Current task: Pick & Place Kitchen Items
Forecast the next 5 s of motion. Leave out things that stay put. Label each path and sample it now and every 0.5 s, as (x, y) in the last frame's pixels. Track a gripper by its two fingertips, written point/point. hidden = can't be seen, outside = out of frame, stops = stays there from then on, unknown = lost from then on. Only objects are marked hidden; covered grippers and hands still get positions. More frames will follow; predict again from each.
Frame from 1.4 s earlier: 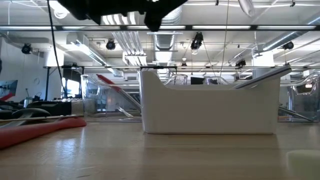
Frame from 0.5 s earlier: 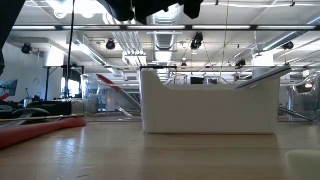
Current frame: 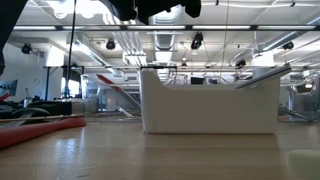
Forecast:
yellow sponge brush: hidden hidden hidden (208, 53) (227, 62) (233, 65) (221, 81) hidden hidden hidden hidden
clear plastic bin: (263, 99) (263, 99) (263, 99) (263, 99) (263, 99) (258, 99) (241, 98) stops
robot's left gripper: outside outside (195, 22)/(195, 22) (201, 66)/(201, 66) (224, 64)/(224, 64) (225, 78)/(225, 78) (207, 90)/(207, 90) (216, 84)/(215, 85) (215, 75)/(213, 77) (201, 6)/(200, 3) outside

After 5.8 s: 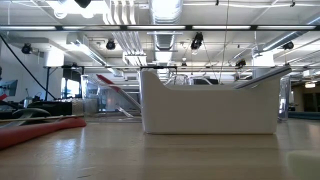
robot's left gripper: outside (102, 23)/(103, 19) (97, 33)/(99, 31) (107, 40)/(108, 40) (96, 55)/(96, 55) (76, 36)/(76, 34) (30, 47)/(30, 44) outside outside outside outside

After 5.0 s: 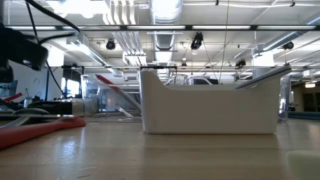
green-handled wooden spatula: (26, 116) hidden hidden hidden hidden hidden hidden hidden hidden (223, 15) (237, 29)
robot's left gripper: outside (65, 36)/(65, 35) outside outside outside outside outside outside outside outside (139, 1)/outside
robot's right gripper: outside outside outside outside outside outside outside outside outside/(194, 2) (221, 16)/(222, 19) (267, 21)/(268, 25)

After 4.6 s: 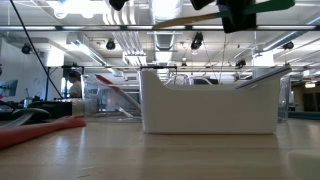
green-handled wooden spatula: (223, 15) (241, 33) (250, 56) (235, 87) (234, 87) stops
robot's left gripper: outside (139, 1)/outside (139, 1)/outside (134, 8)/outside (114, 21)/(110, 14) (65, 37)/(53, 26) (12, 57)/outside outside outside outside outside
robot's right gripper: (235, 19)/(236, 22) (273, 23)/(274, 27) (255, 59)/(257, 62) (247, 58)/(253, 65) (212, 30)/(215, 34) (201, 13)/(203, 16) (199, 16)/(200, 18) (196, 15)/(197, 17) (193, 15)/(194, 16) (190, 13)/(192, 14) (190, 12)/(191, 14)

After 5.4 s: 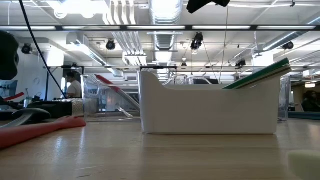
black slotted spoon: hidden hidden hidden (63, 7) (103, 12) (119, 27) (125, 42) (134, 54) (140, 56) (145, 53) (150, 54)
robot's left gripper: outside outside outside outside outside outside outside (126, 2)/outside (138, 10)/(137, 6) outside outside
robot's right gripper: (189, 11)/(190, 13) (189, 12)/(190, 13) (189, 11)/(190, 13) (188, 11)/(190, 13) (186, 8)/(187, 9) outside outside outside outside/(183, 1) (184, 1)/(185, 2) (185, 1)/(185, 3)

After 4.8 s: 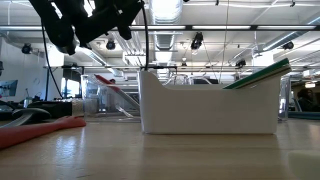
black slotted spoon: (147, 55) (155, 53) (148, 58) (142, 72) (137, 86) (134, 96) (133, 100) stops
robot's left gripper: (143, 1)/outside outside (142, 12)/(141, 7) (128, 30)/(126, 24) (123, 57)/(123, 54) (109, 55)/(109, 53) (101, 25)/(100, 22) (101, 35)/(102, 35) (99, 44)/(99, 44) (96, 50)/(96, 50) (107, 44)/(107, 43)
robot's right gripper: (184, 1)/(185, 2) (188, 3)/(189, 5) (190, 3)/(190, 4) (188, 2)/(189, 3) (188, 2)/(189, 3) (188, 2)/(189, 4) (188, 2)/(189, 3) (188, 2)/(188, 3) (196, 15)/(196, 15) (199, 17)/(200, 18) (185, 28)/(186, 29)

